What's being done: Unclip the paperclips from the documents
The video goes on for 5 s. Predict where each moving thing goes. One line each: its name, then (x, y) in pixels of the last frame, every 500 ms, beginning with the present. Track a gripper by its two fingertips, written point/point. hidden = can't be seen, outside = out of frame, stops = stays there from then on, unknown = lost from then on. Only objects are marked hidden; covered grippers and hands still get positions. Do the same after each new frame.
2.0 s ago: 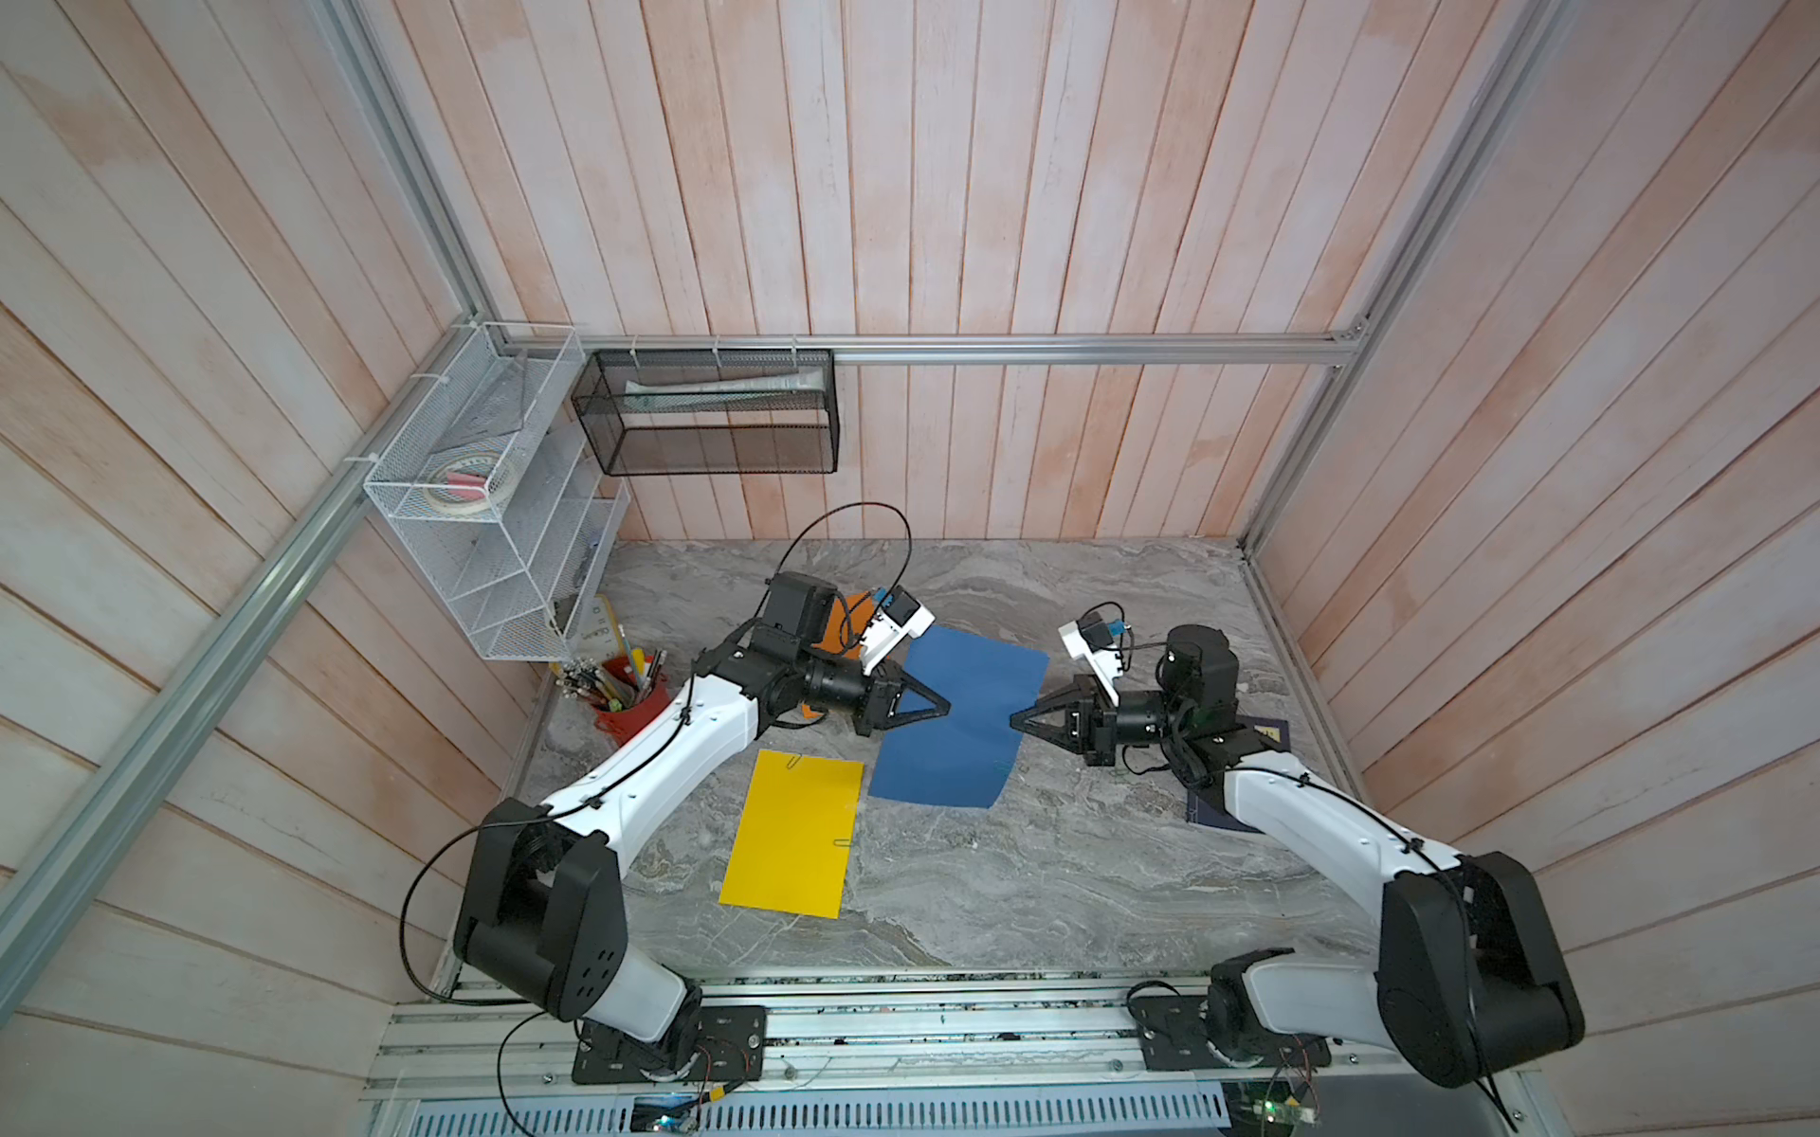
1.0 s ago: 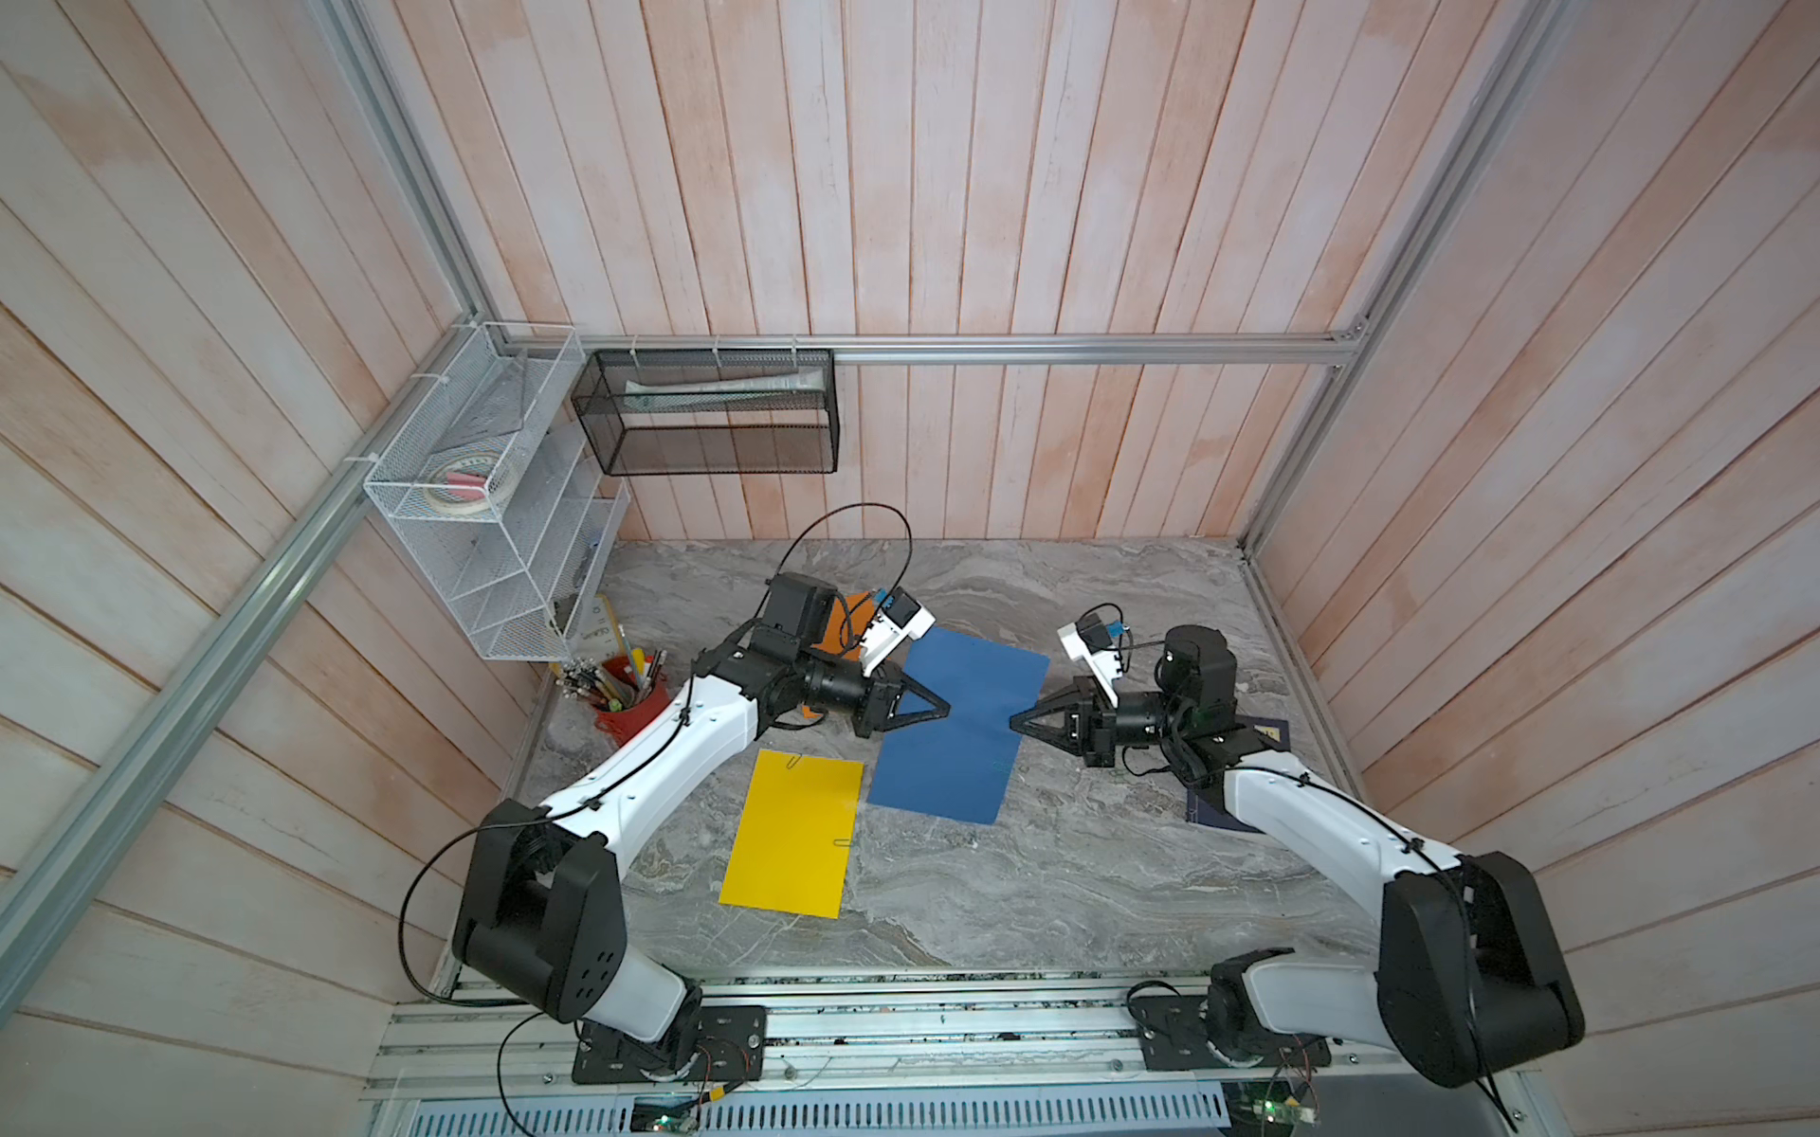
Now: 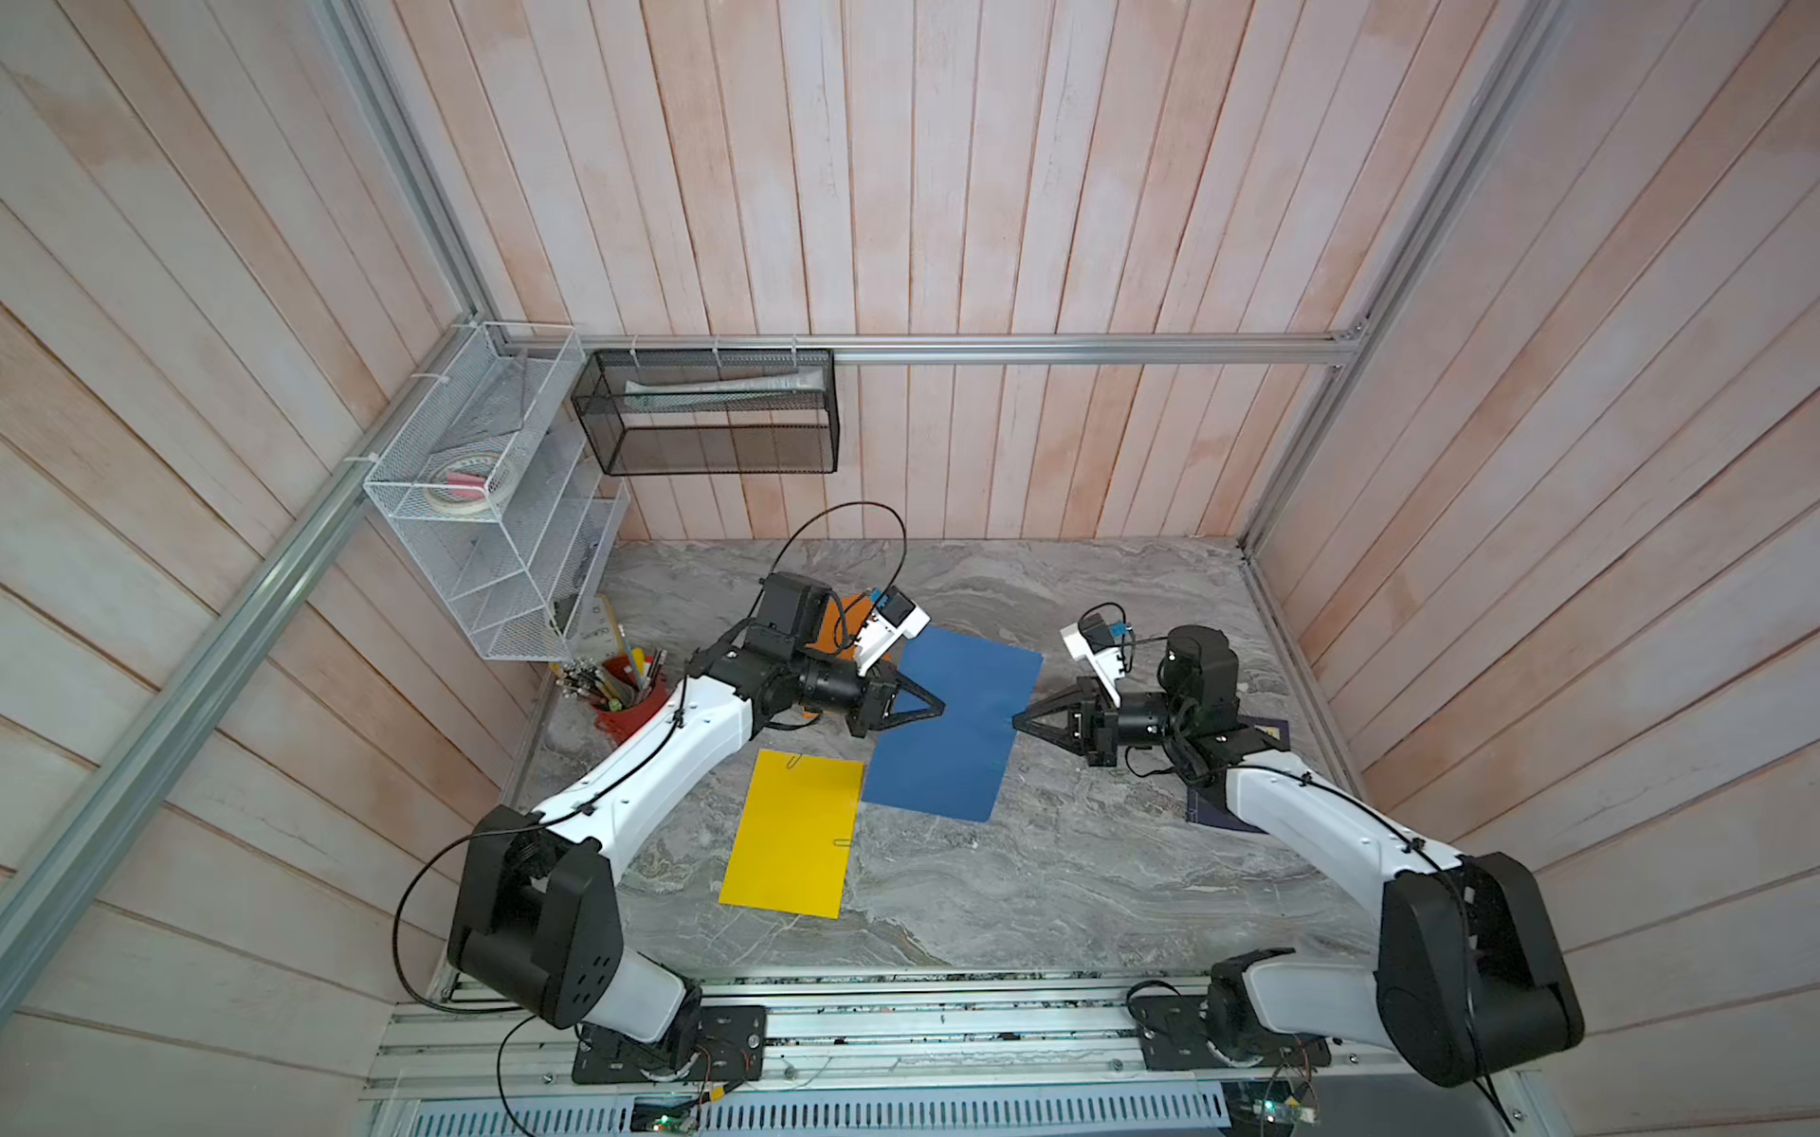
robot's right gripper: (1015, 721)/(1015, 720) (1016, 721)/(1016, 719) (1017, 719)/(1017, 718) (1017, 719)/(1017, 718) (1017, 719)/(1017, 719) (1017, 719)/(1017, 718) (1021, 717)/(1021, 716) (1044, 700)/(1044, 699) (1104, 742)/(1104, 742) (1111, 781)/(1111, 781) (1116, 793)/(1124, 798)

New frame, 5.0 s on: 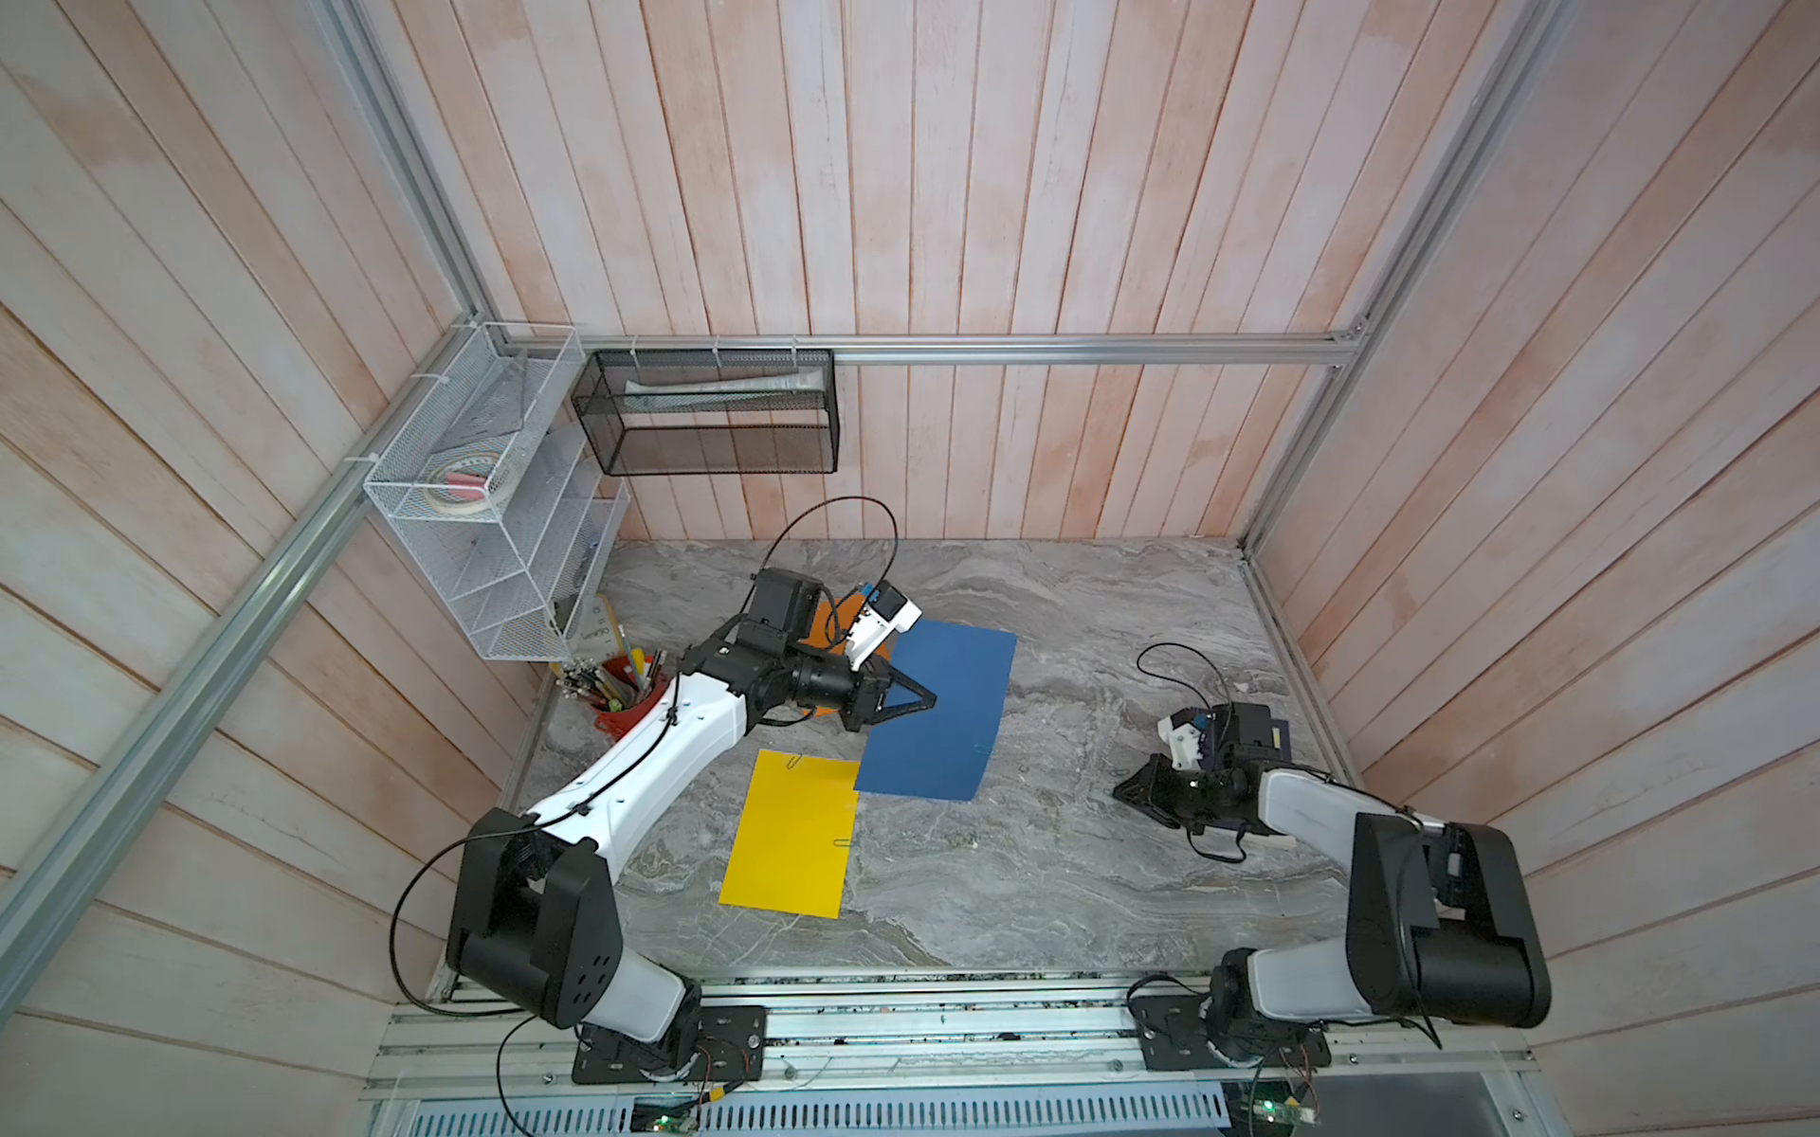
blue paper document: (938, 711) (938, 708) (945, 705) (967, 696) (980, 696) (988, 698) (992, 692) (991, 682) stops
robot's left gripper: (933, 701)/(933, 701) (933, 700)/(933, 700) (937, 697)/(937, 697) (961, 686)/(961, 686) (971, 689)/(971, 690) (971, 683)/(975, 692) (972, 692)/(975, 698) (974, 692)/(974, 693) (965, 682)/(965, 682) stops
robot's right gripper: (1116, 793)/(1124, 798) (1118, 785)/(1132, 793) (1054, 723)/(1072, 721) (1021, 716)/(1027, 701) (1008, 701)/(1007, 698) (1017, 690)/(1017, 689) (1021, 681)/(1021, 681) (1020, 687)/(1018, 676) (1022, 710)/(1021, 698) stops

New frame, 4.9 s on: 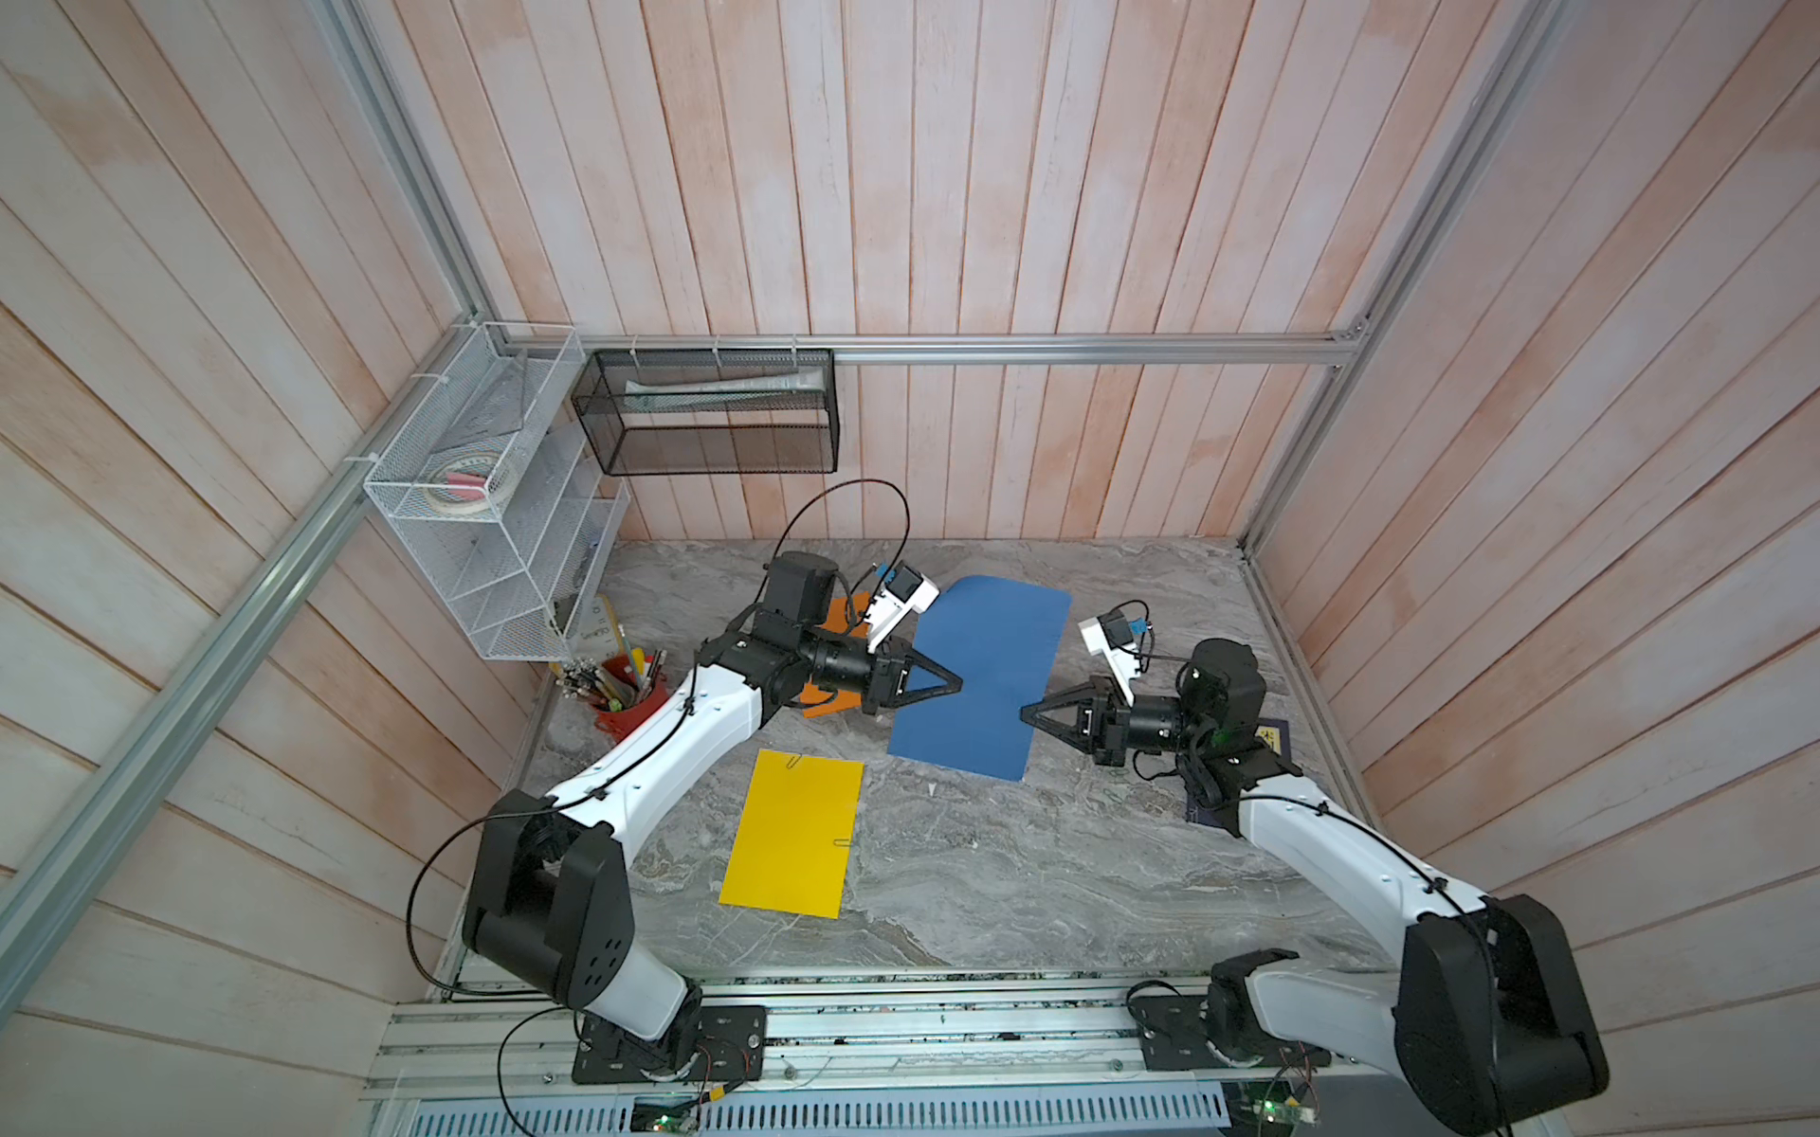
robot's right gripper: (1023, 712)/(1023, 711) (1023, 711)/(1023, 711) (1023, 713)/(1023, 712) (1027, 714)/(1027, 712) (1035, 711)/(1035, 709) (1060, 745)/(1061, 745) (1081, 792)/(1083, 793) (1095, 807)/(1099, 809) (1094, 798)/(1109, 805) (1054, 714)/(1066, 706) (1014, 702)/(1013, 688)

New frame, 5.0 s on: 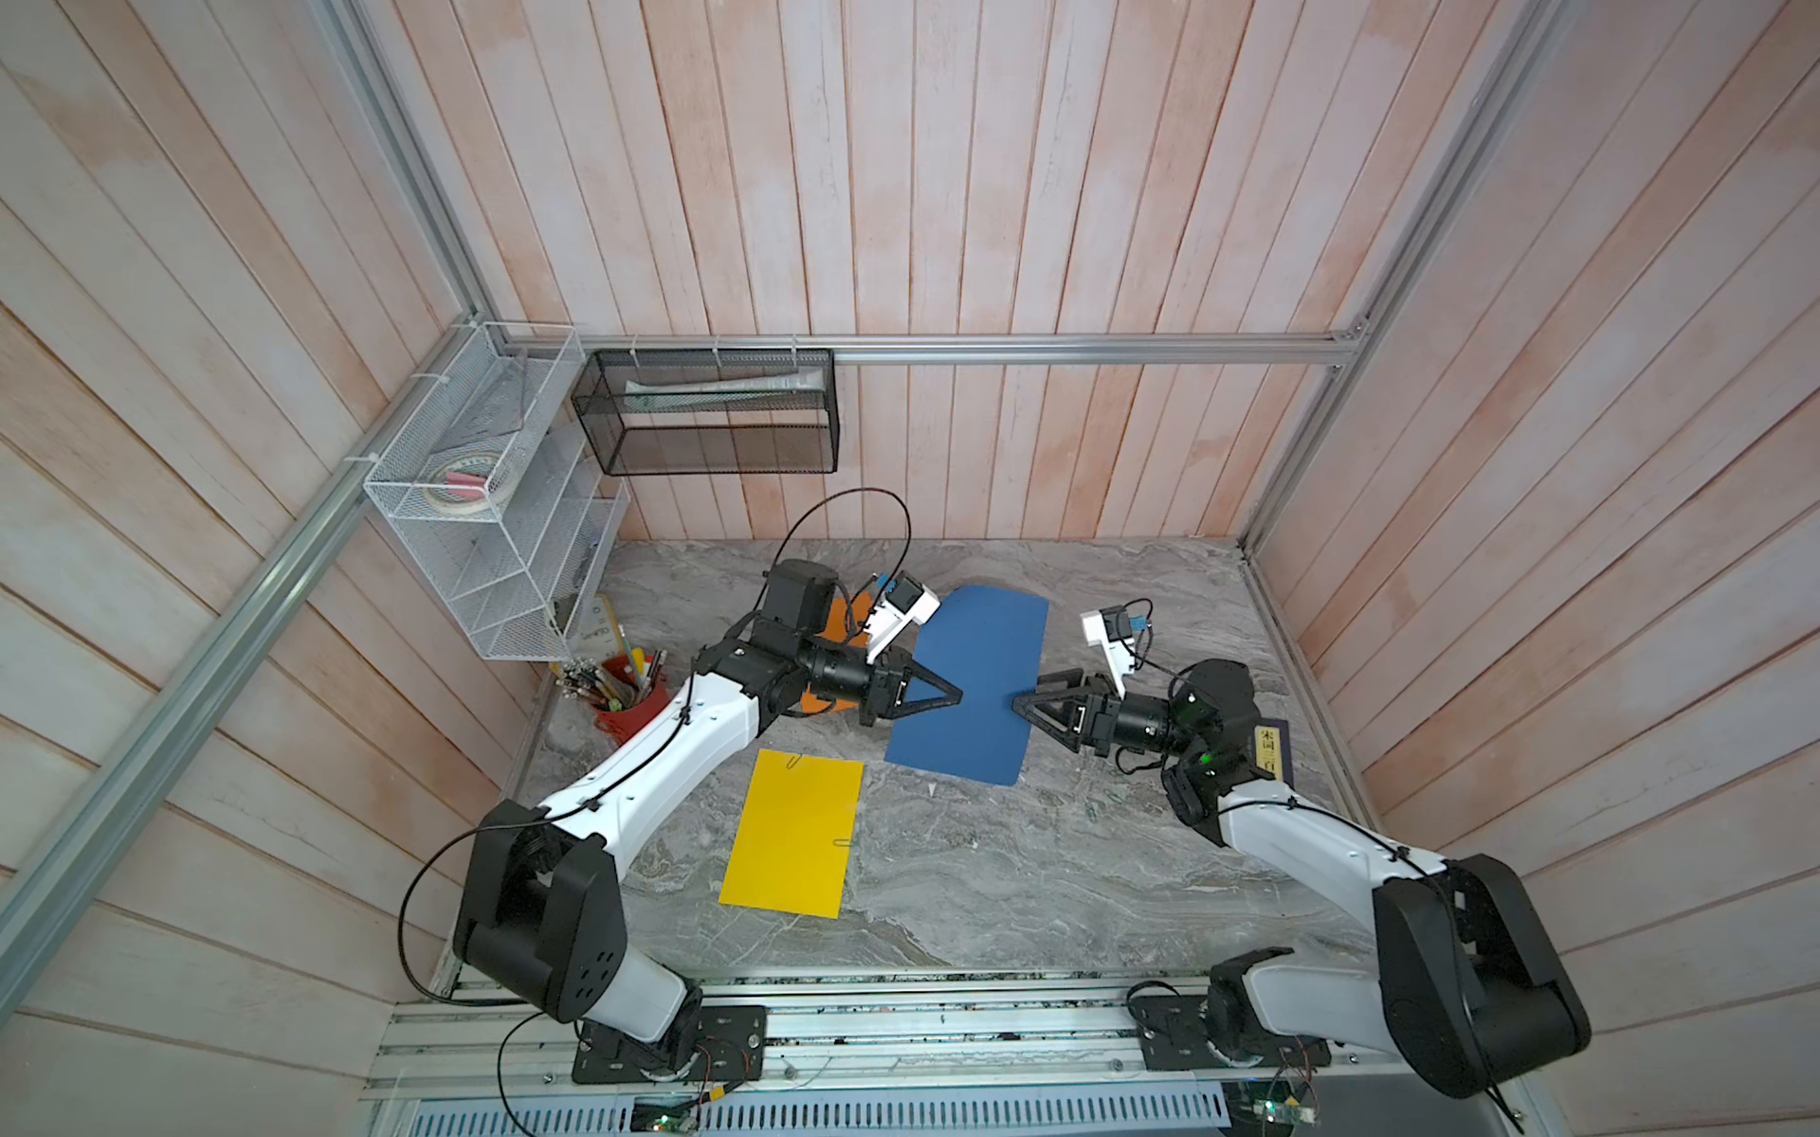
blue paper document: (970, 682) (975, 682) (1009, 641) (1050, 620) (1085, 630) (1120, 640) stops
robot's left gripper: (960, 697)/(960, 698) (960, 698)/(960, 698) (938, 670)/(952, 690) (919, 677)/(939, 699) (915, 680)/(935, 702) (911, 686)/(933, 706) (889, 691)/(919, 705) (840, 739)/(878, 740) (779, 770)/(821, 759) (742, 799)/(788, 782) (737, 811)/(784, 793)
robot's right gripper: (1014, 702)/(1013, 688) (1009, 688)/(1008, 688) (1035, 652)/(1035, 652) (1097, 608)/(1097, 608) (1138, 637)/(1138, 637) (1147, 640)/(1160, 653) (1155, 639)/(1177, 654) (1108, 656)/(1134, 670) (1061, 684)/(1087, 692) (1041, 698)/(1067, 705) (1036, 699)/(1062, 706)

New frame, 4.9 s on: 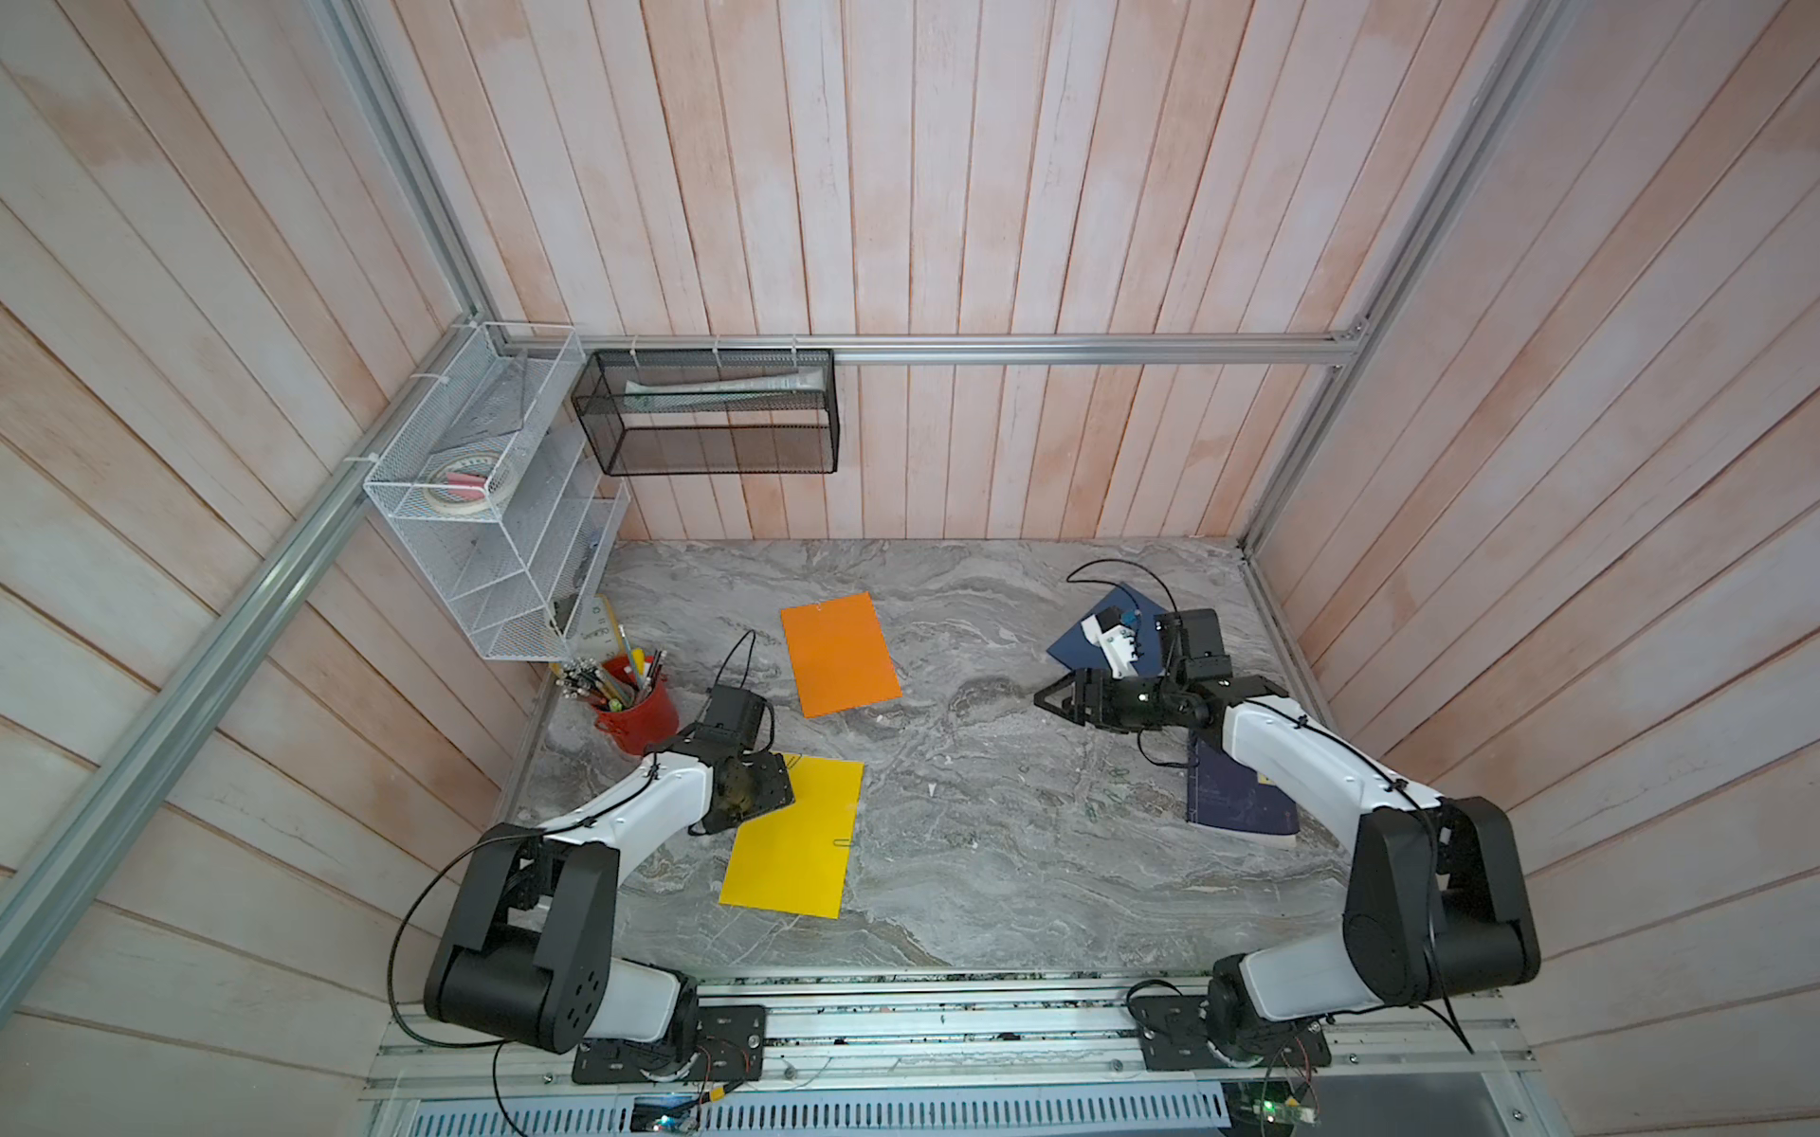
yellow paper document: (793, 833) (833, 841) (901, 858) (921, 861) (927, 861) (933, 861) (952, 861) stops
robot's left gripper: (736, 811)/(783, 793) (782, 815)/(829, 799) (849, 827)/(895, 813) (864, 839)/(910, 827) (867, 847)/(912, 834) (872, 850)/(916, 837) (892, 850)/(937, 839) (878, 842)/(915, 835) (888, 830)/(914, 826) stops
robot's right gripper: (1036, 699)/(1062, 705) (1032, 701)/(1057, 707) (996, 776)/(1022, 778) (972, 846)/(1002, 848) (950, 829)/(981, 832) (961, 813)/(993, 816) (981, 812)/(1014, 815) (980, 829)/(1009, 830) stops

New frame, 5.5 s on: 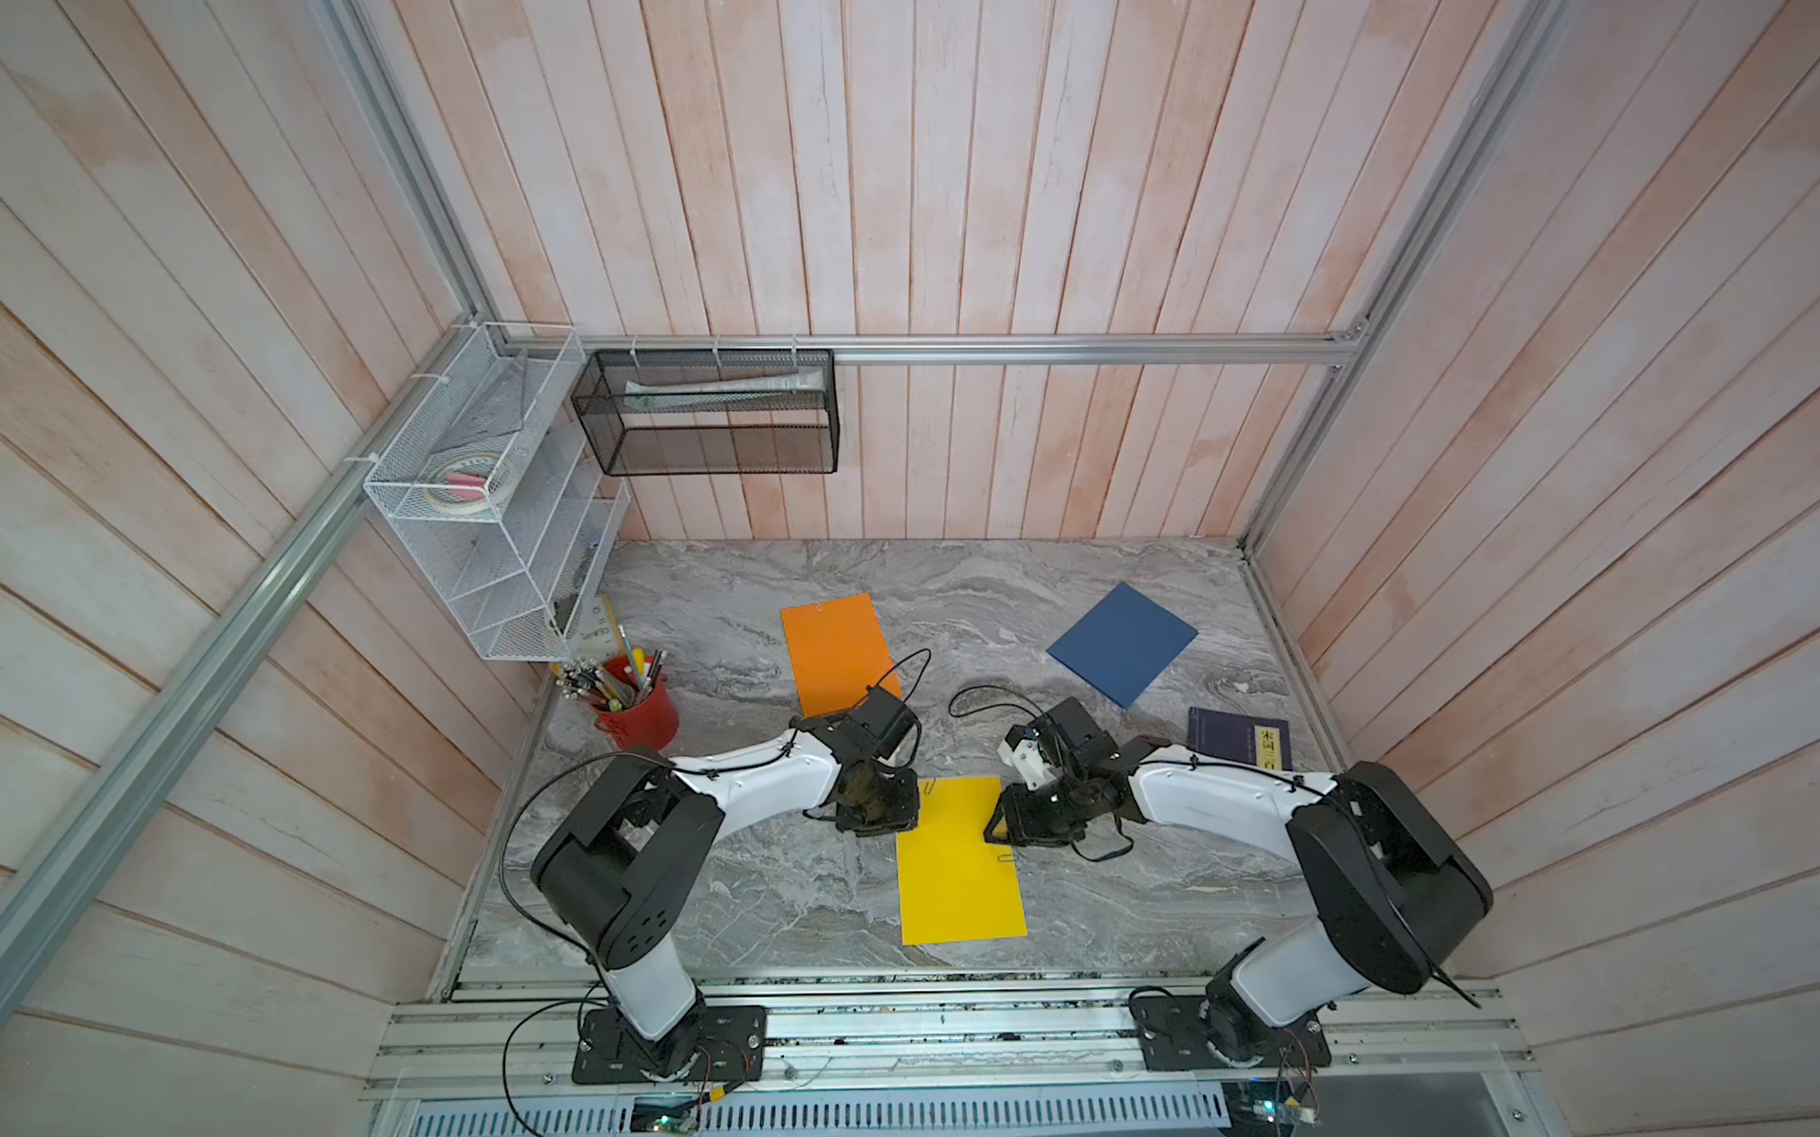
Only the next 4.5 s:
robot's right gripper: (987, 837)/(1009, 838) (979, 835)/(1004, 836) (988, 836)/(1014, 837) (1002, 864)/(1028, 865) (989, 874)/(1018, 874) (970, 866)/(1004, 868) (955, 854)/(992, 856) (945, 852)/(982, 854) (952, 853)/(973, 854) (956, 851)/(966, 852)

